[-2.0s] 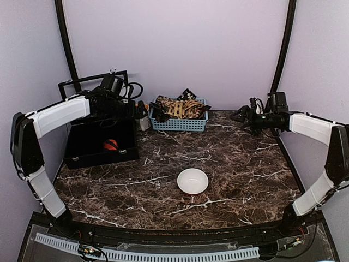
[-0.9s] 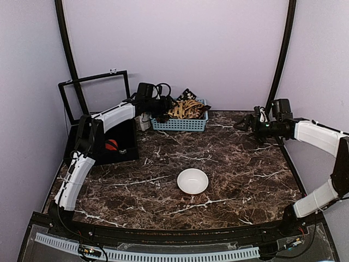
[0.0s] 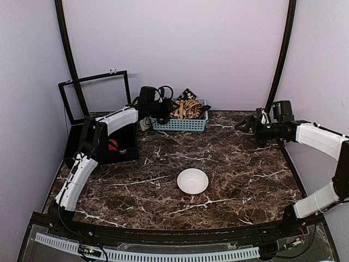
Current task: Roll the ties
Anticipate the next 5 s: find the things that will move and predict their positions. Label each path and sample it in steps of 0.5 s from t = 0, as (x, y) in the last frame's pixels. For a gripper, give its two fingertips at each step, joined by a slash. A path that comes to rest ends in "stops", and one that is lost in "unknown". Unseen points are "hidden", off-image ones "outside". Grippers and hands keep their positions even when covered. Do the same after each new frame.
yellow patterned tie: (184, 109) (184, 109) (174, 96) (165, 83) (171, 96) (181, 118) (192, 139) (198, 153) stops
white bowl: (193, 181) (193, 181) (193, 181) (193, 181) (193, 181) (193, 181) (193, 181) (193, 181) (193, 181) (193, 181) (180, 183)
robot's left gripper: (175, 111)/(180, 107) (177, 107)/(177, 106) (177, 81)/(177, 81) (168, 41)/(168, 41) (176, 47)/(180, 46) (185, 118)/(199, 125) (170, 155)/(181, 162) (179, 162)/(192, 173) (210, 157)/(222, 173) (209, 162)/(220, 179) (196, 171)/(204, 190)
robot's right gripper: (235, 127)/(246, 139) (236, 127)/(247, 139) (236, 125)/(246, 137) (234, 124)/(244, 136) (232, 125)/(242, 137) (231, 128)/(241, 139) (220, 134)/(231, 144) (213, 136)/(225, 146) (226, 134)/(239, 146) (234, 133)/(247, 145) (235, 134)/(247, 146)

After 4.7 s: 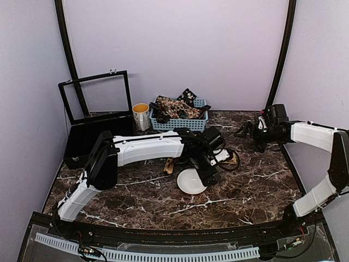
white bowl: (193, 181) (170, 185) (147, 188) (122, 192) (117, 193) stops
robot's left gripper: (205, 165)/(215, 183) (188, 173)/(195, 191) (159, 180)/(166, 199) (131, 183)/(139, 201) (146, 157)/(160, 173) (146, 128)/(166, 133) (158, 140)/(175, 147) (173, 141)/(187, 149) (150, 153)/(166, 154) (137, 132)/(154, 129) (135, 133)/(152, 130)
robot's right gripper: (235, 134)/(247, 146) (235, 134)/(247, 145) (234, 134)/(246, 146) (223, 133)/(234, 144) (205, 128)/(217, 134) (217, 144)/(217, 144) (240, 109)/(242, 110) (236, 135)/(241, 139) (204, 129)/(213, 132) (168, 142)/(178, 141) (170, 151)/(173, 149)

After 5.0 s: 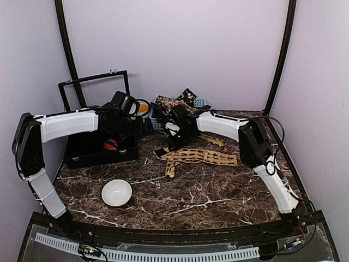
yellow patterned tie: (197, 155) (195, 153) (192, 151) (189, 149) (184, 169) (184, 170) (184, 170) (179, 147) (199, 141) (229, 143) (233, 140)
robot's left gripper: (135, 133)/(153, 130) (128, 124)/(147, 120) (144, 124)/(161, 124) (144, 122)/(160, 123) (137, 122)/(154, 122) (122, 122)/(138, 117) (119, 124)/(136, 119) (120, 124)/(136, 120) (155, 146)/(169, 151) (170, 157)/(181, 165) (181, 169)/(188, 181)
robot's right gripper: (170, 151)/(173, 149) (172, 123)/(173, 122) (205, 89)/(205, 89) (180, 129)/(187, 131) (170, 161)/(178, 156) (155, 200)/(159, 187) (161, 201)/(162, 195) (152, 146)/(152, 145) (221, 77)/(221, 77) (255, 77)/(256, 77) (257, 71)/(258, 72)

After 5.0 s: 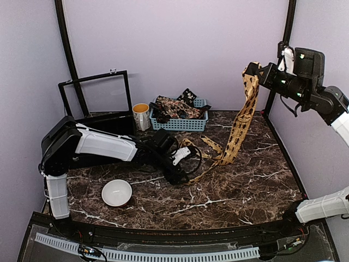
yellow patterned tie: (233, 140) (211, 149) (187, 157) (177, 158) (174, 158) (187, 144) (185, 143) (177, 149) (175, 156) stops
robot's left gripper: (181, 170)/(188, 181) (175, 152)/(176, 152) (168, 88)/(168, 88) (163, 89)/(163, 89) (160, 88)/(160, 88) (151, 96)/(152, 96) (123, 110)/(123, 110) (111, 131)/(112, 131) (106, 146)/(110, 152) (137, 118)/(145, 130) (165, 130)/(171, 138)
robot's right gripper: (257, 71)/(258, 71) (225, 110)/(226, 110) (212, 169)/(224, 162) (200, 188)/(212, 184) (188, 194)/(195, 189) (225, 162)/(225, 162) (255, 150)/(255, 150) (248, 161)/(248, 160) (228, 180)/(228, 180) (224, 183)/(225, 181) (214, 188)/(222, 172)

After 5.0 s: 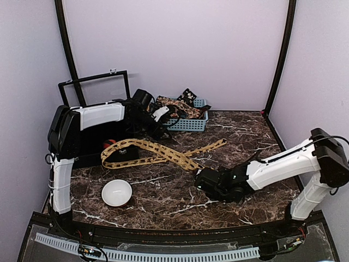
yellow patterned tie: (177, 158) (177, 158) (177, 158) (178, 159) (182, 161) (186, 163) (190, 167) (194, 172) (196, 174) (196, 174) (193, 174)
robot's left gripper: (165, 130)/(172, 139) (172, 137)/(178, 141) (173, 147)/(178, 148) (168, 166)/(170, 168) (165, 173)/(170, 181) (172, 137)/(182, 142) (157, 172)/(161, 176) (170, 143)/(178, 149) (187, 143)/(195, 148) (197, 150)/(203, 155) (191, 138)/(192, 139)
robot's right gripper: (213, 188)/(221, 171) (217, 157)/(231, 155) (221, 175)/(231, 179) (228, 170)/(236, 176) (244, 168)/(252, 175) (248, 169)/(257, 176) (254, 167)/(263, 175) (257, 166)/(267, 174) (255, 156)/(264, 166) (254, 151)/(262, 161) (249, 153)/(256, 161)

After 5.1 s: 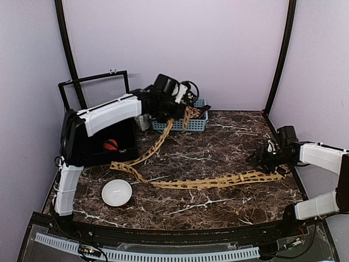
yellow patterned tie: (191, 174) (183, 165) (163, 165) (149, 162) (150, 163) (166, 168) (173, 169) (180, 170) (187, 172) (198, 176) (200, 176)
robot's left gripper: (182, 110)/(183, 111) (114, 30)/(115, 30) (64, 40)/(64, 40) (37, 50)/(38, 50) (46, 53)/(47, 53) (92, 69)/(92, 69) (114, 60)/(116, 62) (152, 63)/(153, 64) (167, 109)/(168, 110) (199, 139)/(207, 147) (185, 150)/(196, 161)
robot's right gripper: (246, 160)/(252, 167) (242, 174)/(247, 179) (241, 175)/(246, 179) (245, 175)/(249, 178) (247, 174)/(252, 177) (246, 168)/(252, 172) (246, 167)/(252, 172) (246, 167)/(252, 171) (246, 166)/(252, 171) (245, 163)/(252, 169) (241, 160)/(248, 167)

